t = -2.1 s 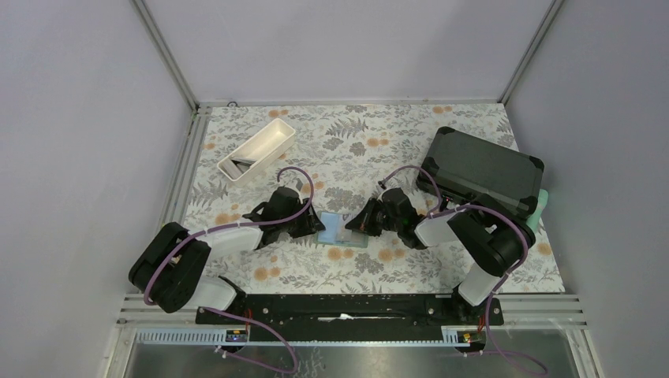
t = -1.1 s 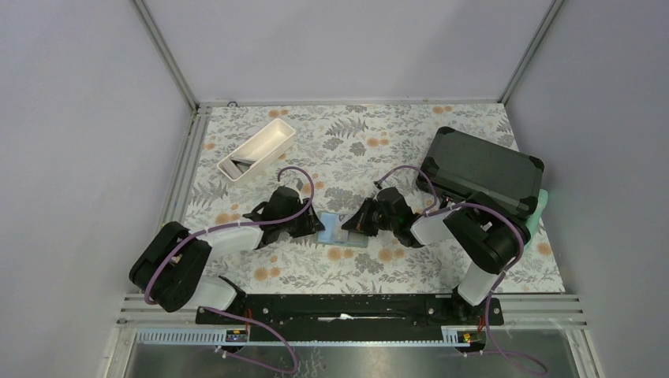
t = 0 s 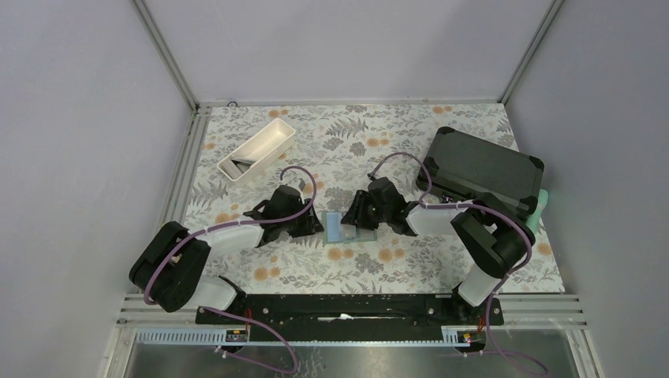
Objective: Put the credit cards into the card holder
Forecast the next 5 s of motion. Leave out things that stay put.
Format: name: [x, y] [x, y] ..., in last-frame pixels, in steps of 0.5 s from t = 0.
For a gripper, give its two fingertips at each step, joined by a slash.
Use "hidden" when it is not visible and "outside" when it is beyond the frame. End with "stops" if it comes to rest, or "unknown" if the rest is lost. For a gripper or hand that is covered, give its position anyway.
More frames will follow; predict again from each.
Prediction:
pale green card holder: [350, 227] [360, 226] [368, 228] stops
silver credit card: [348, 228] [359, 227] [367, 228] [369, 229] [368, 229] [366, 229] [362, 229] [357, 230] stops
robot's left gripper: [314, 230]/[323, 228] [314, 229]/[323, 228] [322, 223]/[330, 221] [322, 223]/[330, 221] [324, 224]/[333, 222] [336, 226]/[344, 224] [340, 228]/[346, 226] [341, 227]/[347, 226] [321, 212]/[336, 207] [250, 165]/[272, 150] [224, 166]/[247, 149]
robot's right gripper: [342, 221]/[350, 223] [350, 221]/[361, 222] [356, 223]/[371, 222] [361, 220]/[377, 218] [363, 223]/[378, 221] [363, 224]/[374, 223] [358, 225]/[368, 224] [355, 226]/[364, 226] [355, 218]/[368, 218] [369, 205]/[384, 204] [373, 211]/[387, 209]

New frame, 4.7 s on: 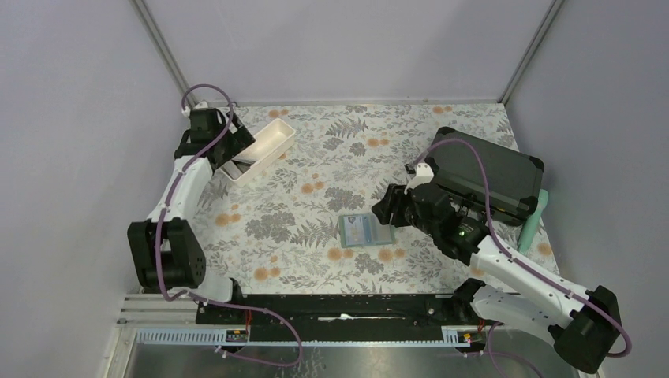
robot's left gripper: [229, 156]/[252, 139] [221, 162]/[244, 145] [220, 165]/[244, 149] [221, 167]/[244, 151] [222, 166]/[245, 151] [223, 167]/[246, 152] [222, 165]/[245, 150] [221, 163]/[243, 149] [221, 165]/[243, 151] stops
robot's right gripper: [373, 208]/[387, 206] [372, 214]/[387, 212] [373, 217]/[387, 216] stops

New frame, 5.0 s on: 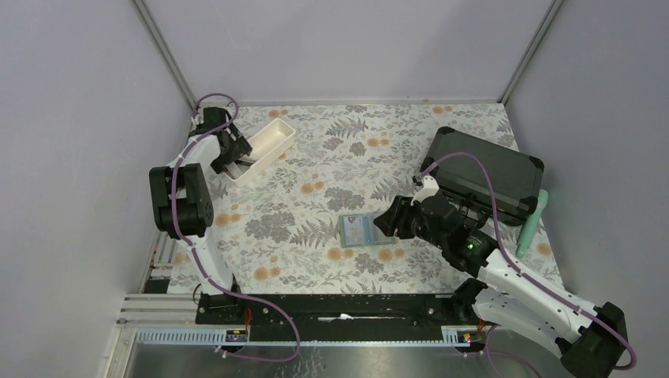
silver credit card: hidden hidden hidden hidden hidden [236, 166] [236, 166] [232, 163] [230, 163] [316, 206] [355, 222]
robot's left gripper: [227, 169]/[246, 155] [226, 167]/[241, 156] [226, 164]/[238, 155] [224, 166]/[240, 155] [226, 166]/[237, 158] [228, 164]/[231, 161] [228, 163]/[229, 163] [223, 156]/[223, 155] [223, 149]/[224, 149] [319, 196]/[320, 196] [364, 208]/[364, 208]
robot's right gripper: [375, 220]/[388, 220] [375, 221]/[388, 220] [374, 222]/[387, 221] [374, 223]/[387, 222] [372, 224]/[385, 224] [372, 225]/[385, 224] [372, 225]/[385, 225] [372, 225]/[385, 225] [373, 225]/[387, 224] [389, 226]/[405, 227] [393, 226]/[408, 229]

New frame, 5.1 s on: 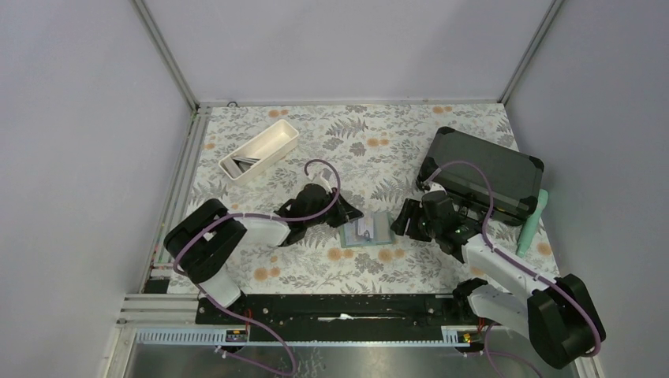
robot's right gripper: [392, 226]/[407, 230] [387, 225]/[399, 227] [386, 224]/[397, 226] stops

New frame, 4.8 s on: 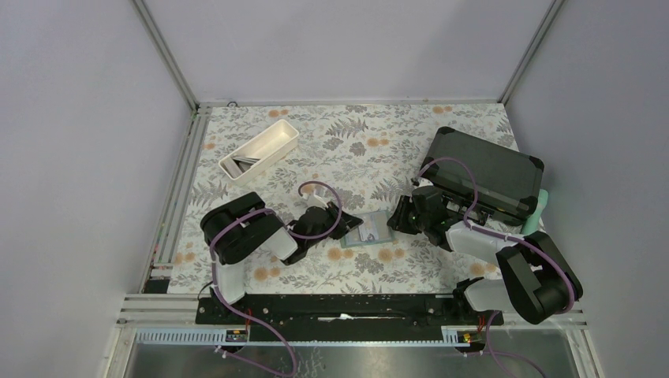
robot's left gripper: [361, 221]/[362, 220] [358, 220]/[368, 215] [353, 221]/[367, 213] [355, 225]/[370, 217] [360, 227]/[375, 219] [362, 226]/[377, 218] [365, 226]/[380, 219] [368, 225]/[383, 218] [360, 223]/[381, 215] [326, 221]/[347, 212] [319, 226]/[339, 215]
robot's right gripper: [388, 222]/[395, 224] [392, 224]/[394, 224] [393, 224]/[394, 224] [393, 224]/[394, 225] [393, 224]/[394, 224] [393, 224]/[394, 224] [393, 224]/[394, 224] [394, 224]/[394, 224] [395, 222]/[395, 222] [388, 212]/[388, 212] [366, 214]/[367, 214]

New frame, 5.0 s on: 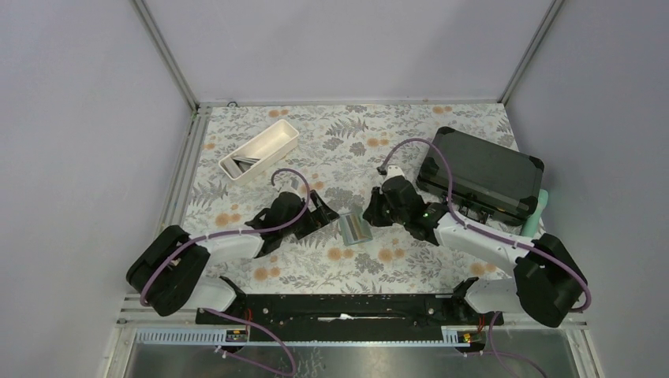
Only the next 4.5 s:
robot's right gripper: [365, 215]/[365, 215] [339, 226]/[352, 222] [344, 218]/[368, 212] [339, 231]/[364, 223] [341, 231]/[364, 221] [345, 230]/[367, 220] [350, 227]/[351, 226] [351, 227]/[351, 227] [355, 226]/[355, 226] [358, 218]/[358, 218]

